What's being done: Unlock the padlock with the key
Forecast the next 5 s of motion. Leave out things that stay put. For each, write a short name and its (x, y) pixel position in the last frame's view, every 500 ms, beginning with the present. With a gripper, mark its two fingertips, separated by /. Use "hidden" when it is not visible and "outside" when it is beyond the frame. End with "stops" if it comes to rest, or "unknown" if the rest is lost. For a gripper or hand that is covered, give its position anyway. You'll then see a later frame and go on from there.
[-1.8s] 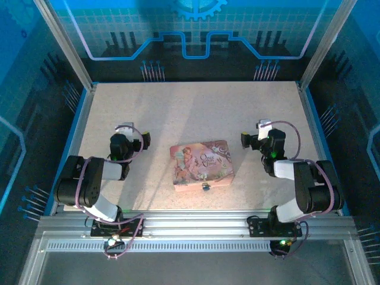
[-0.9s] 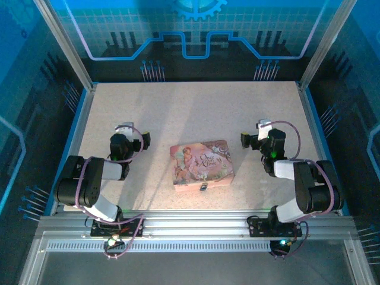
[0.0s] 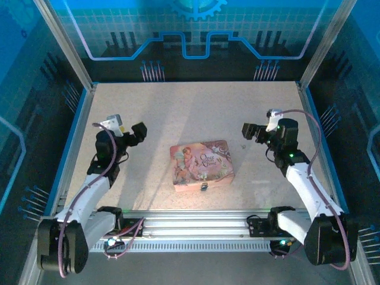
pink illustrated tin box: (202, 165) (201, 165) (201, 165) (199, 162) (193, 155) (186, 149) stops
small metal padlock: (204, 186) (204, 187) (204, 187) (200, 183) (191, 175) (183, 168) stops
robot's left gripper: (124, 128)/(142, 123) (156, 151)/(171, 145) (168, 162)/(182, 155) (171, 161)/(185, 153) (165, 147)/(180, 138) (161, 138)/(176, 130) (155, 130)/(171, 122) (153, 143)/(168, 136) stops
robot's right gripper: (246, 124)/(265, 125) (230, 148)/(246, 149) (218, 160)/(233, 161) (213, 163)/(227, 164) (205, 156)/(219, 157) (201, 155)/(215, 155) (225, 140)/(240, 140) (235, 142)/(246, 141) (238, 145)/(246, 144) (240, 148)/(246, 147) (241, 149)/(246, 148)

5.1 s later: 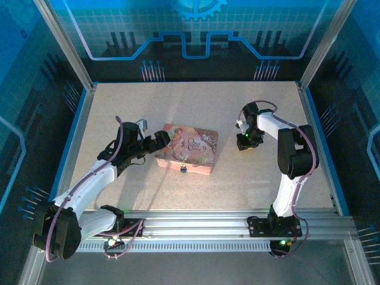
small silver key: hidden hidden hidden hidden hidden (210, 138) (201, 141) (196, 144) (195, 144) (196, 144) (198, 144)
robot's left gripper: (153, 145)/(168, 138) (153, 145)/(168, 138) (153, 145)/(168, 138) (153, 146)/(168, 138) (162, 143)/(174, 133) (175, 143)/(184, 136) (191, 143)/(197, 139) (194, 142)/(200, 140) (195, 141)/(200, 139) (197, 141)/(199, 140) (198, 140)/(198, 140)
robot's right gripper: (241, 149)/(246, 148) (242, 149)/(248, 148) (245, 148)/(247, 148) (245, 146)/(246, 146) (235, 139)/(235, 138) (217, 138)/(217, 137) (203, 143)/(203, 143) (199, 148)/(199, 148) (199, 147)/(199, 147) (198, 147)/(198, 147) (203, 146)/(205, 144)

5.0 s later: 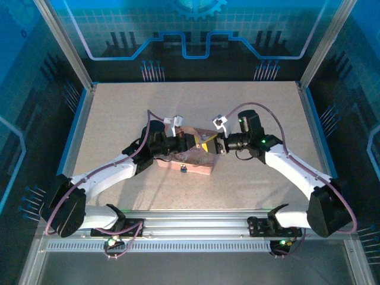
pink illustrated tin box: (186, 149) (186, 149) (186, 149) (186, 149) (186, 149) (186, 149) (186, 149) (188, 148) (191, 146) (193, 144) (194, 144)
small metal padlock: (183, 169) (183, 169) (183, 169) (184, 169) (183, 169) (182, 168) (183, 168) (184, 167) (185, 165) (187, 163) (187, 162)
small silver key: (198, 144) (198, 145) (197, 146) (197, 146) (197, 146) (199, 146) (200, 146) (202, 146) (204, 145) (206, 144) (207, 144)
robot's left gripper: (198, 140)/(198, 140) (198, 140)/(198, 140) (198, 140)/(198, 140) (197, 140)/(197, 140) (187, 142)/(195, 140) (148, 140)/(163, 133) (153, 143)/(165, 135) (165, 140)/(177, 133) (165, 131)/(178, 127) (168, 153)/(181, 154) (177, 165)/(188, 165)
robot's right gripper: (203, 146)/(205, 144) (200, 146)/(203, 143) (197, 148)/(199, 147) (198, 147)/(198, 147) (201, 150)/(201, 150) (202, 149)/(202, 149) (203, 150)/(204, 150) (207, 148)/(207, 148) (209, 147)/(210, 147) stops

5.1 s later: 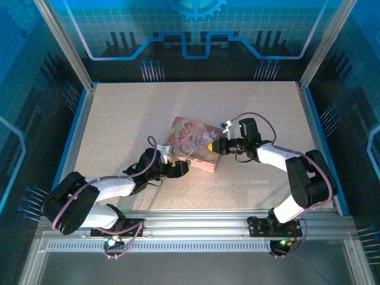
small silver key: (207, 144) (207, 144) (207, 144) (207, 144) (207, 144) (207, 144) (207, 144) (208, 144) (207, 148) (204, 157) (203, 162)
robot's left gripper: (177, 165)/(189, 166) (181, 162)/(191, 162) (184, 164)/(192, 165) (186, 165)/(194, 166) (188, 165)/(194, 165) (189, 164)/(195, 164) (190, 164)/(194, 163) (191, 164)/(194, 163) (191, 162)/(194, 161) stops
robot's right gripper: (210, 147)/(210, 147) (210, 147)/(210, 147) (210, 147)/(210, 147) (210, 147)/(210, 147) (210, 147)/(210, 147) (210, 147)/(210, 147) (210, 147)/(210, 147) (212, 147)/(212, 147) (209, 155)/(209, 155) (204, 170)/(204, 170) (208, 166)/(208, 166)

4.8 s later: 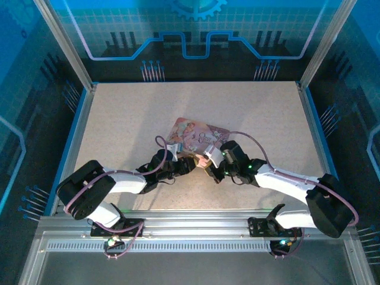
small silver key: (202, 163) (204, 162) (201, 166) (200, 164) (199, 163) (199, 162) (199, 162) (199, 162) (199, 161) (197, 159) (196, 158)
robot's right gripper: (206, 168)/(206, 168) (208, 166)/(208, 165) (205, 171)/(205, 170) (203, 168)/(203, 168) (202, 165)/(202, 165) (201, 165)/(202, 164) (203, 166)/(203, 165) (203, 164)/(203, 164) (202, 164)/(203, 163) (201, 162)/(201, 162) (199, 161)/(199, 161)

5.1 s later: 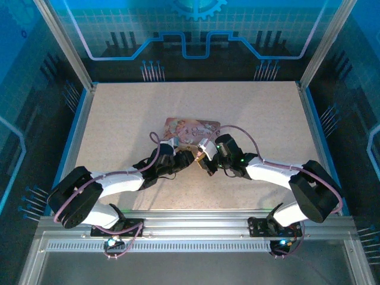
small metal padlock: (188, 148) (188, 148) (190, 149) (194, 151) (192, 162) (188, 163) (186, 162) stops
small silver key: (195, 157) (194, 156) (195, 158) (196, 160) (195, 163) (190, 164) (188, 164) stops
robot's left gripper: (192, 158)/(195, 157) (192, 157)/(194, 155) (192, 159)/(195, 157) (193, 161)/(199, 157) (184, 162)/(190, 158) (183, 165)/(188, 160) (183, 167)/(187, 161) (182, 166)/(185, 161) stops
robot's right gripper: (199, 161)/(199, 161) (197, 159)/(197, 158) (198, 161)/(199, 161) (200, 164)/(200, 164) (197, 166)/(198, 166) (192, 168)/(192, 168) (190, 168)/(190, 168) (188, 167)/(188, 167) (187, 167)/(187, 167) (187, 168)/(189, 168) (190, 167)/(198, 163)

